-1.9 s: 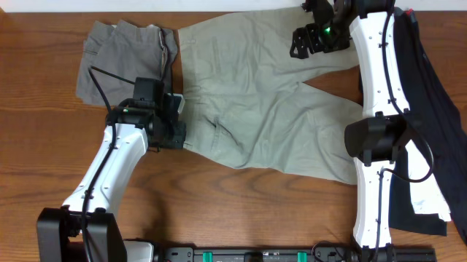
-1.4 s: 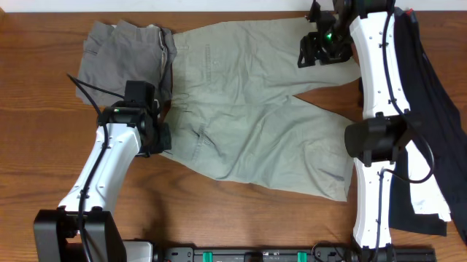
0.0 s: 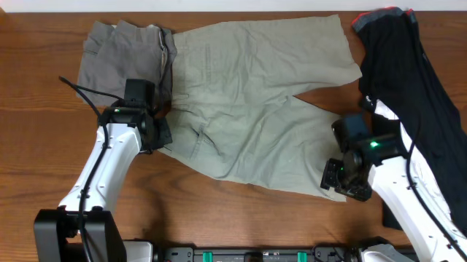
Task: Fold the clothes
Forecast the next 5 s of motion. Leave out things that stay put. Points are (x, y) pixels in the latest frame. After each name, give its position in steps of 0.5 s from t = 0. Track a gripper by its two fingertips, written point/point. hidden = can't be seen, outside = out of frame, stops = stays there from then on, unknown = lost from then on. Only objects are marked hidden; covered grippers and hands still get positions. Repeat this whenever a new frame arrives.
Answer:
khaki green shorts: (260, 104) (260, 104) (260, 104) (260, 104) (260, 104) (260, 104) (260, 103) (260, 102) (260, 101) (260, 102) (262, 118)
robot's left gripper: (157, 140)/(158, 140) (157, 139)/(158, 139) (159, 147)/(159, 147) (154, 154)/(165, 143) (160, 161)/(164, 147) (164, 151)/(164, 150) (166, 152)/(166, 151) (166, 152)/(166, 151) (167, 153)/(167, 152) (159, 150)/(159, 149) (153, 171)/(154, 170)
robot's right gripper: (327, 185)/(348, 192) (329, 194)/(346, 202) (338, 183)/(346, 192) (334, 179)/(344, 191) (329, 167)/(341, 180) (329, 168)/(340, 180) (327, 182)/(341, 196) (326, 184)/(337, 196) (334, 169)/(334, 169) (358, 161)/(358, 161) (375, 170)/(375, 170)

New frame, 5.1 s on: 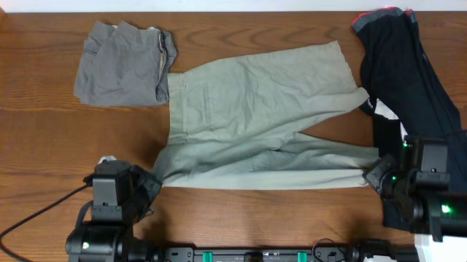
khaki green shorts: (262, 122) (260, 110) (263, 108) (260, 100) (257, 96) (255, 95) (254, 95) (255, 93) stops
robot's left gripper: (153, 175)/(153, 175) (147, 158)/(148, 157) (151, 99)/(152, 98) (154, 73)/(154, 73) (156, 69)/(157, 69) (153, 69)/(153, 69) (140, 82)/(153, 63) (142, 94)/(166, 75) (153, 109)/(185, 102) (164, 109)/(197, 103) (155, 119)/(187, 111)
robot's right gripper: (377, 173)/(377, 173) (377, 135)/(377, 135) (364, 90)/(364, 90) (353, 77)/(353, 77) (352, 70)/(352, 70) (347, 58)/(347, 58) (343, 53)/(360, 64) (327, 67)/(356, 77) (326, 68)/(360, 66) (324, 71)/(324, 71) (322, 80)/(322, 80)

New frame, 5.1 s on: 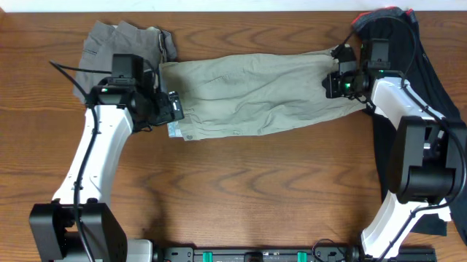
khaki green shorts: (258, 93) (258, 93) (258, 93) (258, 93) (254, 94) (247, 96) (238, 99) (232, 103) (231, 104) (237, 100) (252, 92)
robot's left gripper: (151, 119)/(183, 110) (159, 119)/(189, 114) (159, 118)/(187, 114) (176, 113)/(198, 110) (199, 108)/(200, 108) (187, 111)/(188, 111) (171, 107)/(172, 106) (165, 112)/(165, 112) (162, 115)/(163, 114) (168, 106)/(169, 106) (225, 82)/(226, 82)
robot's right gripper: (323, 83)/(323, 83) (321, 91)/(321, 91) (321, 91)/(321, 91) (321, 91)/(321, 91) (320, 91)/(320, 91) (317, 95)/(317, 95) (303, 96)/(303, 96) (298, 89)/(298, 89) (302, 91)/(302, 91) (296, 90)/(296, 90) (294, 90)/(294, 90)

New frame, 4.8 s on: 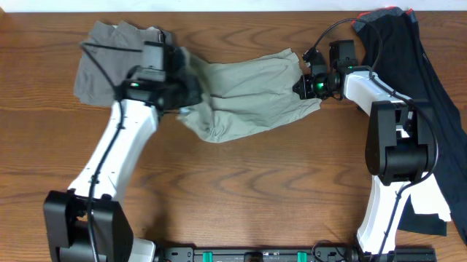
khaki green shorts: (246, 95) (262, 89) (261, 89) (263, 89) (264, 91) (264, 91) (264, 91) (263, 88) (263, 82) stops
robot's left gripper: (203, 88)/(203, 88) (253, 84)/(254, 84) (271, 84)/(274, 84) (259, 79)/(290, 84) (216, 79)/(249, 78) (211, 82)/(244, 81) (210, 85)/(243, 84) (210, 86)/(243, 85) (208, 87)/(241, 86) (200, 83)/(232, 82) (215, 67)/(216, 67)
robot's right gripper: (294, 90)/(294, 90) (294, 90)/(294, 90) (294, 90)/(294, 90) (294, 90)/(294, 90) (303, 93)/(303, 93) (285, 97)/(305, 95) (286, 106)/(304, 104) (289, 97)/(289, 97) (296, 82)/(296, 82) (305, 71)/(305, 71) (248, 86)/(248, 86)

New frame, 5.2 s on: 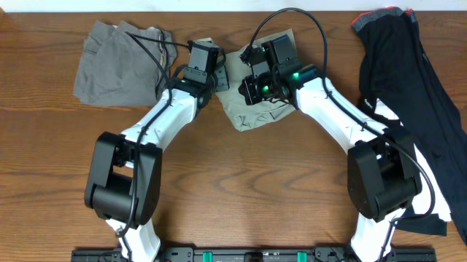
khaki green shorts: (264, 82) (262, 82) (261, 83) (262, 82) (275, 75) (278, 73) (278, 73) (280, 72) (288, 68) (296, 63) (298, 63)
robot's left gripper: (216, 73)/(216, 73) (209, 69)/(210, 69) (215, 73)/(215, 73) (214, 77)/(214, 77) (211, 78)/(211, 78) (201, 87)/(201, 86) (176, 79)/(181, 78) (175, 81)/(180, 80) stops
robot's right gripper: (240, 90)/(240, 90) (241, 94)/(241, 94) (240, 108)/(240, 108) (248, 103)/(248, 103) (286, 90)/(286, 90) (311, 78)/(313, 79) (306, 76)/(307, 76) (277, 106)/(277, 106) (297, 110)/(297, 110) (325, 72)/(329, 72) (282, 55)/(287, 53)

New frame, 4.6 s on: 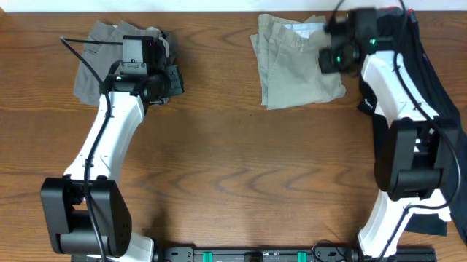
khaki green shorts: (298, 63) (298, 63) (287, 79) (281, 90) (277, 98) (277, 100) (277, 100) (276, 99) (270, 94) (256, 88) (220, 83)
robot's left gripper: (175, 80)/(179, 79) (170, 80)/(177, 79) (158, 80)/(165, 78) (147, 78)/(168, 75) (183, 50)/(215, 57) (219, 69)/(247, 78) (218, 87)/(246, 84) (228, 85)/(253, 79) (255, 86)/(256, 86) (226, 69)/(227, 68) (208, 51)/(208, 51)
robot's right gripper: (318, 58)/(324, 57) (278, 63)/(283, 61) (265, 101)/(271, 99) (261, 128)/(269, 124) (309, 77)/(329, 74) stops

